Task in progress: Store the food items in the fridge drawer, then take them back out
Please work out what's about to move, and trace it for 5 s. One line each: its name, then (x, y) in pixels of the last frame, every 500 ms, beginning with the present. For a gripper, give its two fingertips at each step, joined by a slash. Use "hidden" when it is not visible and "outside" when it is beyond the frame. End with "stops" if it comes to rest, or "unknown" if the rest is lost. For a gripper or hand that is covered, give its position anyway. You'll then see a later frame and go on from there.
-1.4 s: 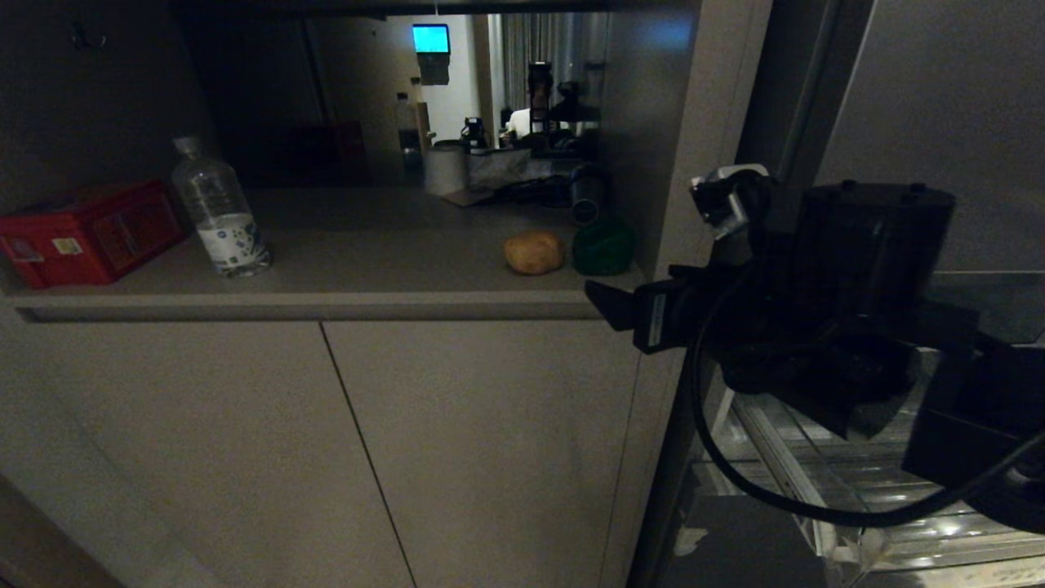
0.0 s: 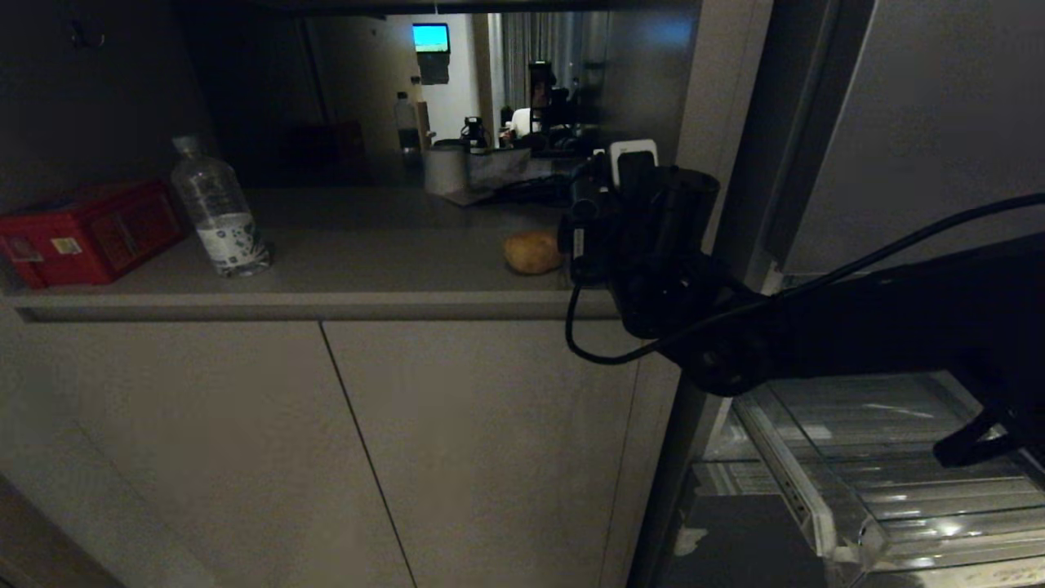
green bell pepper: hidden hidden hidden hidden (604, 247) (604, 247) (604, 247) (604, 247) (602, 235) (601, 211) (618, 216)
robot's right gripper: (569, 214)/(650, 208) (572, 216)/(650, 211) (573, 227)/(648, 221) (579, 233)/(653, 227) (579, 239)/(652, 233) (577, 242)/(650, 236) (576, 244)/(648, 238) (585, 247)/(637, 242) (584, 241)/(635, 236) (576, 217)/(633, 211) (588, 208)/(653, 201)

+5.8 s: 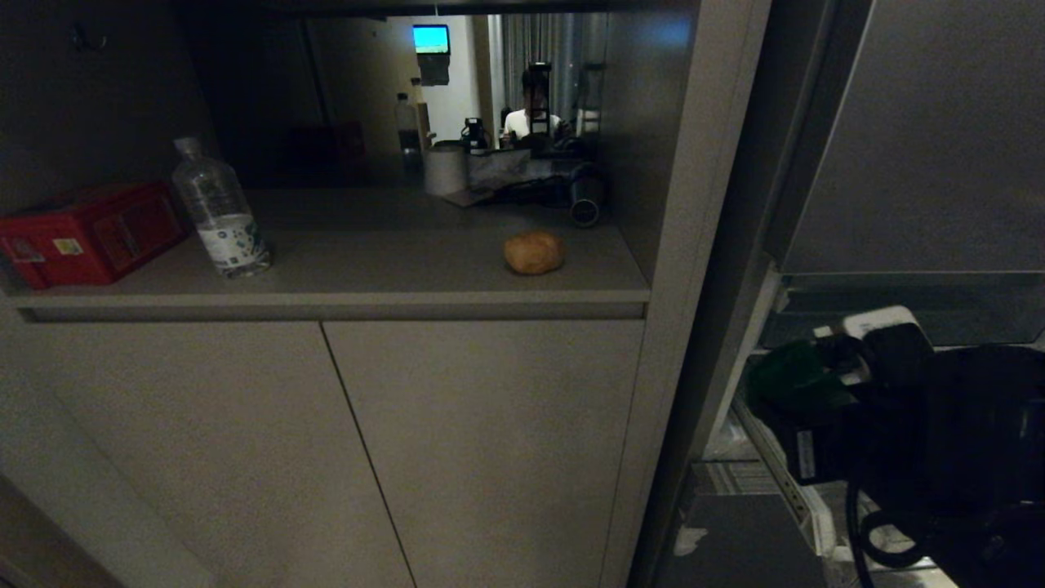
green bell pepper: (795, 387) (918, 421) hidden hidden hidden (883, 459) (883, 459) (883, 459) (883, 459) (883, 459) hidden
robot's right gripper: (770, 397)/(844, 384) (887, 422)/(974, 427) (877, 404)/(953, 412) (868, 412)/(937, 420) (864, 416)/(944, 428) (859, 417)/(951, 431) (793, 395)/(885, 395) (716, 450)/(792, 415) (549, 312)/(634, 286) (461, 228)/(549, 217) (486, 213)/(567, 210)

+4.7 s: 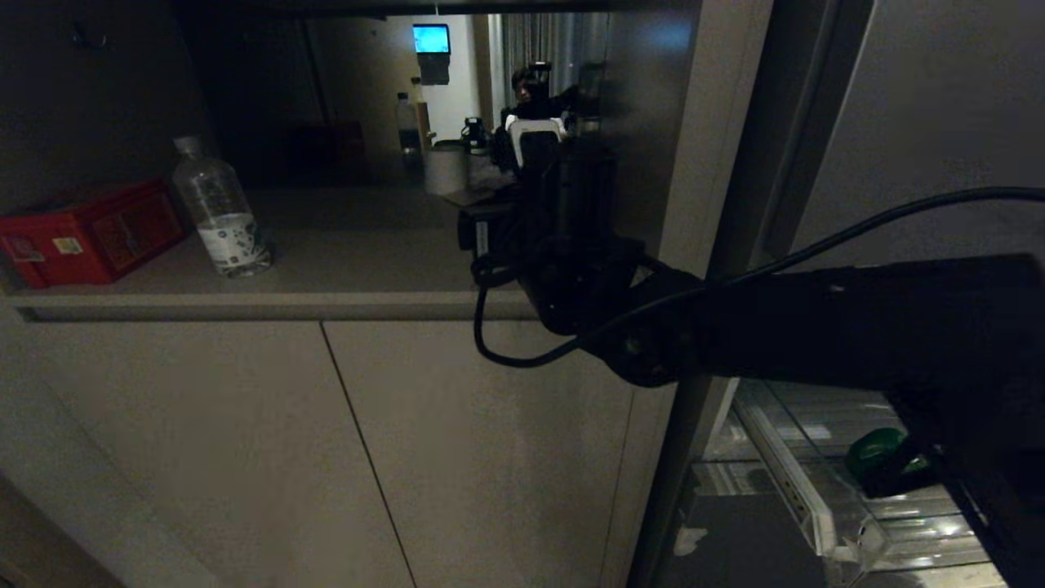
brown potato: hidden hidden (532, 252) (532, 252) (532, 252) (532, 252) (534, 253) (545, 261) (676, 352) (852, 400) hidden
robot's right gripper: (472, 208)/(557, 203) (492, 210)/(572, 207) (501, 231)/(574, 225) (498, 247)/(568, 238) (507, 250)/(575, 242) (514, 255)/(565, 248) (514, 245)/(565, 238) (525, 266)/(580, 256) (660, 368)/(723, 358) (827, 407)/(904, 412) (905, 409)/(983, 427)

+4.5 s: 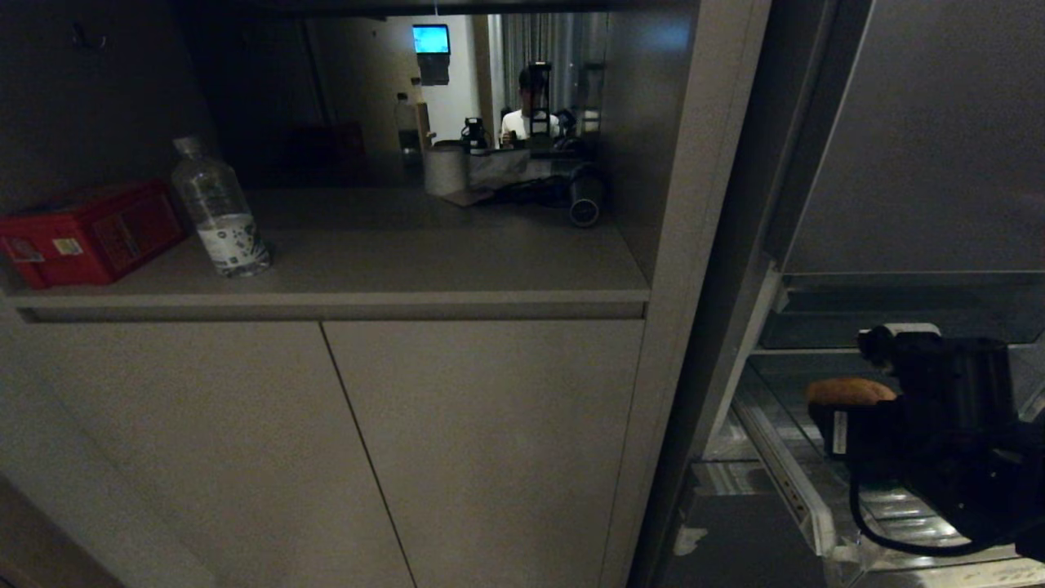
brown potato: (852, 400) hidden hidden hidden (926, 439) (926, 439) (926, 439) (926, 439) hidden hidden hidden
clear plastic fridge drawer: (911, 467) (911, 467) (911, 467) (911, 467) (911, 467) (911, 467) (911, 467) (911, 467) (895, 434) (877, 398) (872, 388)
robot's right gripper: (819, 407)/(895, 412) (902, 410)/(981, 426) (933, 412)/(1007, 433) (924, 410)/(1015, 436) (925, 410)/(1017, 437) (1031, 413)/outside outside outside (1032, 488)/(1034, 489) (922, 404)/(924, 405) (878, 400)/(879, 401)

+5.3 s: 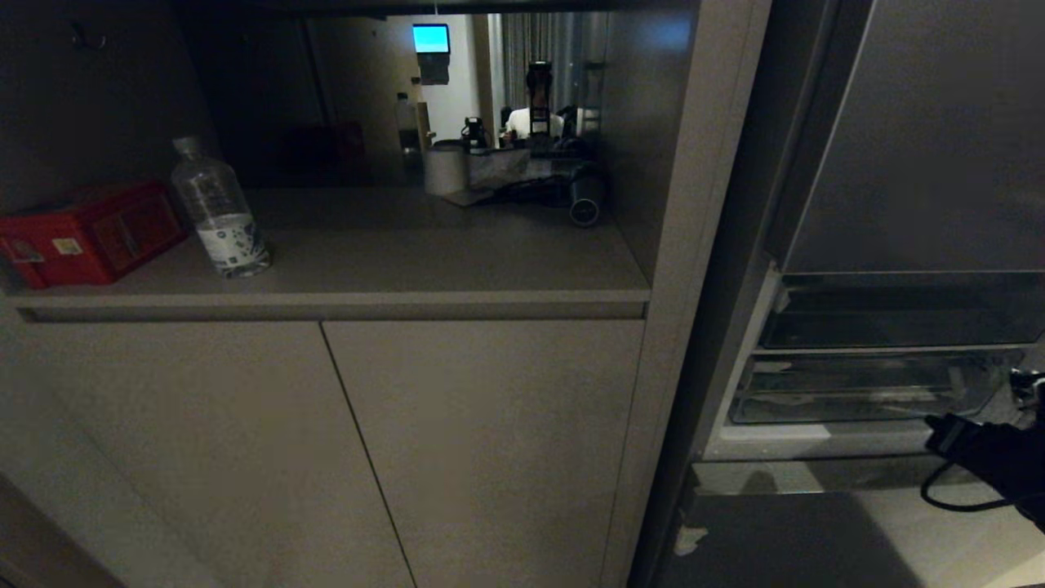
clear plastic fridge drawer: (870, 387) (860, 384) (788, 368) (637, 346) (512, 349) (446, 351) stops
gray fridge door: hidden hidden (997, 410) (914, 355) (818, 332) (767, 320) stops
robot's right gripper: (931, 420)/(933, 420) outside outside outside outside outside outside outside (1011, 341)/(1013, 341) (968, 330)/(969, 330) (948, 343)/(949, 343)

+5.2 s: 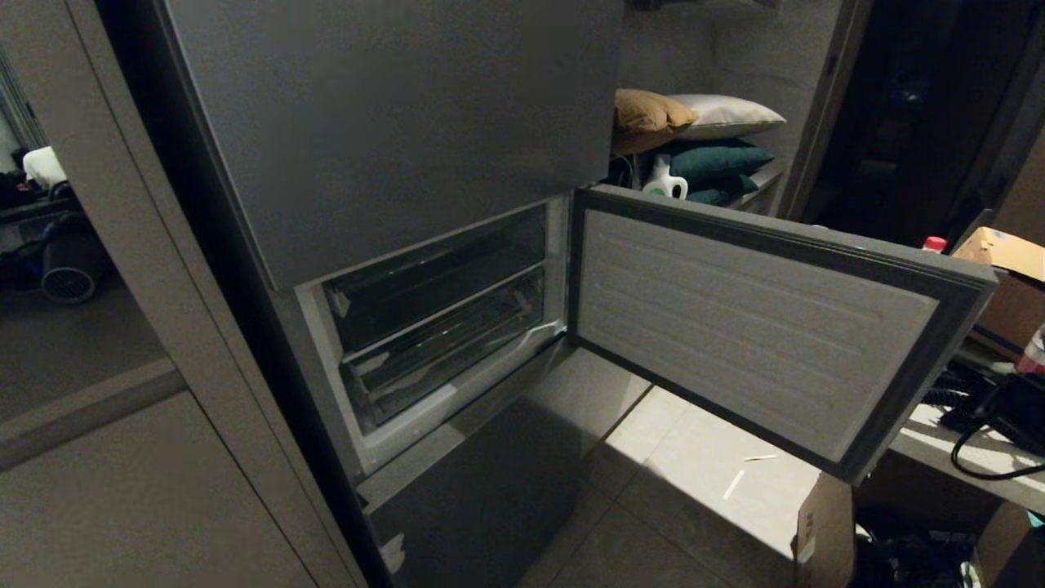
gray fridge door: (771, 325) (771, 337) (747, 362) (690, 385) (578, 395) (474, 365) (451, 341) stops
robot's right gripper: (942, 358)/(943, 358) (902, 407)/(903, 407) (874, 416)/(875, 415) (750, 395)/(751, 394) (617, 322)/(619, 322) (503, 312)/(504, 311) (485, 319)/(486, 319) (529, 359)/(530, 359) (697, 371)/(698, 370) (963, 405)/(964, 405) outside

